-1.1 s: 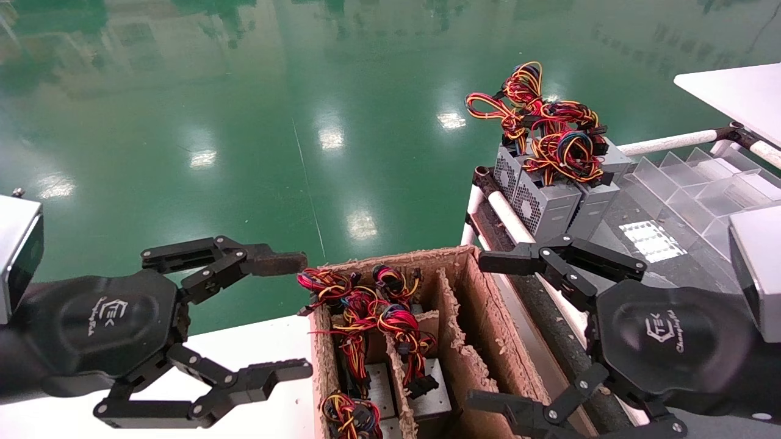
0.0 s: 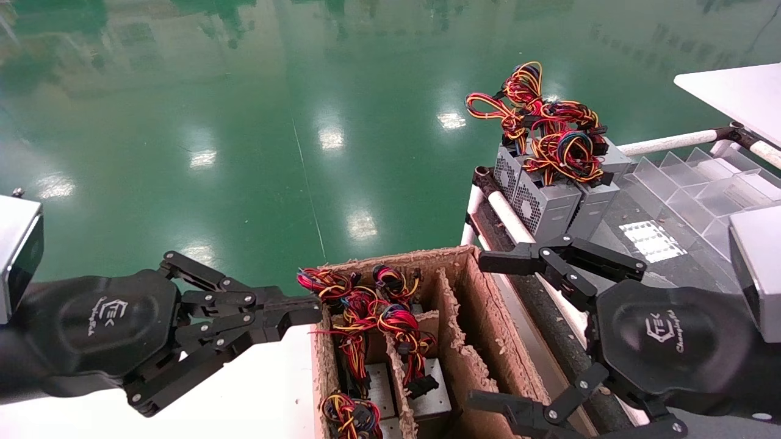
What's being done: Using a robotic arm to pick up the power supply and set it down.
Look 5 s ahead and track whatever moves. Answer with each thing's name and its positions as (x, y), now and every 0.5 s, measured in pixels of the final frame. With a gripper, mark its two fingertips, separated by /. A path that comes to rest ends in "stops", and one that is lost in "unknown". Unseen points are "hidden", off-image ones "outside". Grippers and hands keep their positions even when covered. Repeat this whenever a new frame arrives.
grey power supply with cables: (421, 378) (421, 378) (421, 378) (421, 378) (421, 378) (421, 378) (421, 377) (422, 371) (455, 315) (564, 202) (665, 211)
robot's left gripper: (262, 307)/(262, 295) (262, 306)/(262, 296) (258, 321)/(260, 282) (245, 349)/(250, 261) (233, 363)/(242, 252) stops
robot's right gripper: (466, 377)/(476, 274) (466, 376)/(476, 274) (465, 366)/(479, 280) (424, 350)/(442, 289) (386, 337)/(406, 285) (377, 337)/(394, 293) (382, 332)/(393, 306) (392, 316)/(396, 307) (444, 227)/(448, 220) (615, 77)/(620, 71) (716, 98)/(723, 93)

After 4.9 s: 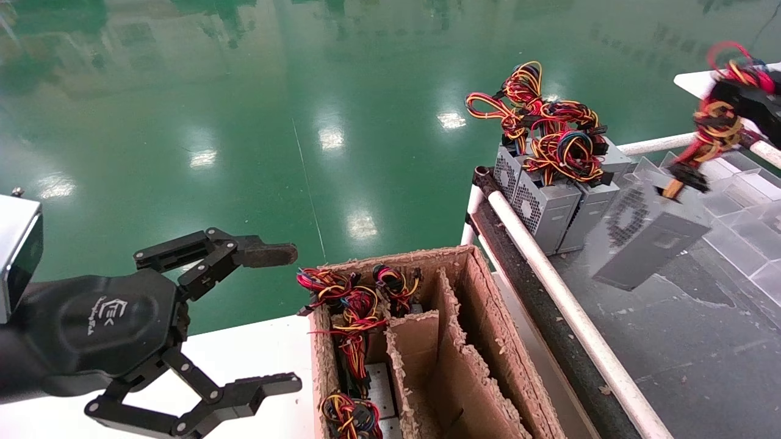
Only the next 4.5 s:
grey power supply with cables: (661, 210) (677, 215) (650, 206) (638, 194) (629, 189) (621, 191) stops
robot's right gripper: (705, 91)/(711, 86) (713, 113)/(720, 108) (682, 113)/(688, 108) (656, 98)/(662, 94) (636, 92)/(642, 87) (616, 103)/(621, 98) (612, 107)/(619, 101) (620, 101)/(637, 85) (649, 31)/(691, 8) (622, 53)/(669, 19)

